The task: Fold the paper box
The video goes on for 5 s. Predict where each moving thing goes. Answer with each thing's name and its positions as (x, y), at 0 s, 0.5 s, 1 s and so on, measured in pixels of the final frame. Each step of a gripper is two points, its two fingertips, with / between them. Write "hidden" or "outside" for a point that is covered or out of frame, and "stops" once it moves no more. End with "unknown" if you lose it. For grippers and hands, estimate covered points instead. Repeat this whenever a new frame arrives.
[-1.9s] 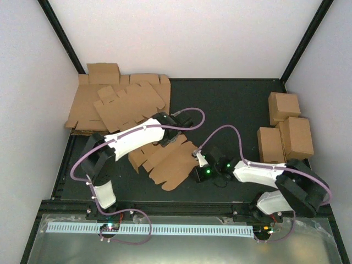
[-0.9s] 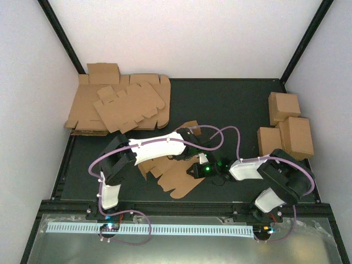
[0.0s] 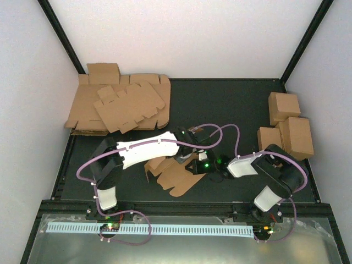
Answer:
brown cardboard box blank: (180, 163) (180, 161) (180, 158) (177, 157) (175, 157) (175, 157) (176, 157) (176, 158) (178, 158) (179, 158) (181, 158)
robot's left gripper: (174, 149)/(175, 151) (169, 148)/(176, 153) (169, 142)/(176, 145) (166, 141)/(172, 142) (153, 134)/(160, 135) (138, 144)/(150, 142) (139, 149)/(153, 146) (147, 152)/(158, 150) (153, 150)/(160, 150) (155, 154)/(161, 156) (152, 154)/(155, 155)
robot's right gripper: (186, 167)/(186, 167) (188, 165)/(188, 165) (190, 163)/(191, 163) (187, 156)/(188, 156) (186, 156)/(189, 156) (181, 157)/(184, 157) (183, 160)/(183, 160) (183, 162)/(183, 162) (183, 162)/(183, 162) (183, 162)/(183, 162) (177, 155)/(179, 156)

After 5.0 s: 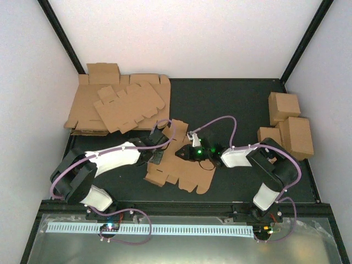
brown cardboard box blank: (181, 158) (181, 156) (181, 154) (179, 155) (180, 152) (178, 151) (178, 151) (177, 151) (178, 152) stops
robot's left gripper: (152, 154)/(154, 155) (154, 152)/(154, 152) (155, 149)/(155, 149) (152, 148)/(161, 152) (146, 140)/(166, 146) (143, 140)/(161, 141) (150, 142)/(166, 144) (155, 148)/(169, 148) (159, 152)/(168, 151) (160, 153)/(167, 153) (158, 154)/(166, 154)
robot's right gripper: (176, 154)/(178, 154) (165, 142)/(170, 145) (158, 137)/(164, 140) (161, 138)/(162, 139) (162, 139)/(162, 139) (165, 139)/(165, 139) (166, 139)/(166, 139) (166, 139)/(166, 139) (166, 138)/(166, 139) (166, 139)/(167, 141) (180, 144)/(183, 146)

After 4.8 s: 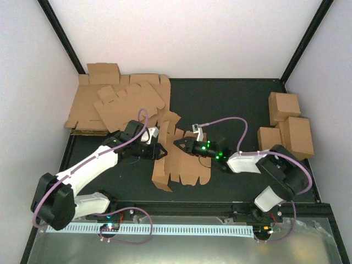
brown cardboard box blank: (180, 154) (178, 153) (176, 152) (178, 153) (180, 155) (181, 156) (182, 157) (184, 157) stops
robot's left gripper: (159, 154)/(166, 153) (157, 151)/(165, 152) (159, 147)/(168, 149) (165, 146)/(173, 151) (164, 147)/(173, 152) (165, 147)/(173, 153) (165, 148)/(173, 154) (166, 148)/(174, 154) stops
robot's right gripper: (174, 142)/(177, 144) (190, 156)/(192, 156) (192, 162)/(192, 162) (188, 164)/(188, 164) (190, 158)/(191, 158) (194, 139)/(194, 139) (196, 138)/(196, 138) (199, 137)/(199, 137) (199, 137)/(199, 137) (196, 139)/(196, 139) (194, 136)/(194, 136)

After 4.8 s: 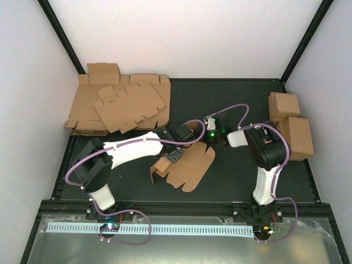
robot's right gripper: (194, 136)/(194, 136) (193, 135)/(193, 135) (189, 136)/(189, 136) (185, 145)/(185, 145) (185, 145)/(185, 145) (189, 146)/(189, 146) (196, 141)/(196, 141) (194, 126)/(194, 126) (192, 133)/(192, 133) (190, 134)/(190, 134) (189, 135)/(189, 135)

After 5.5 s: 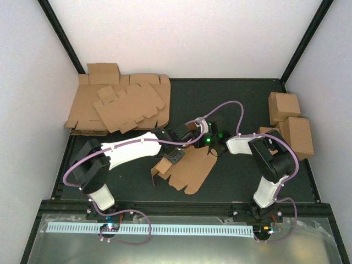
robot's right gripper: (186, 140)/(187, 140) (185, 139)/(185, 139) (188, 141)/(188, 141) (191, 140)/(191, 140) (200, 138)/(200, 138) (211, 132)/(214, 132) (203, 126)/(217, 124) (199, 131)/(211, 126) (196, 126)/(208, 120) (195, 129)/(204, 123) (194, 126)/(202, 121)

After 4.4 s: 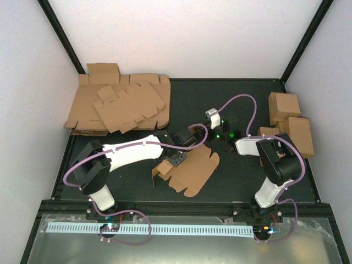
robot's right gripper: (195, 128)/(205, 123) (195, 125)/(204, 120) (195, 126)/(199, 124) (196, 128)/(197, 128) (199, 130)/(199, 129) (199, 137)/(200, 137) (195, 145)/(196, 144) (192, 146)/(198, 143) (195, 145)/(202, 141) (204, 129)/(213, 127) (200, 136)/(206, 136)

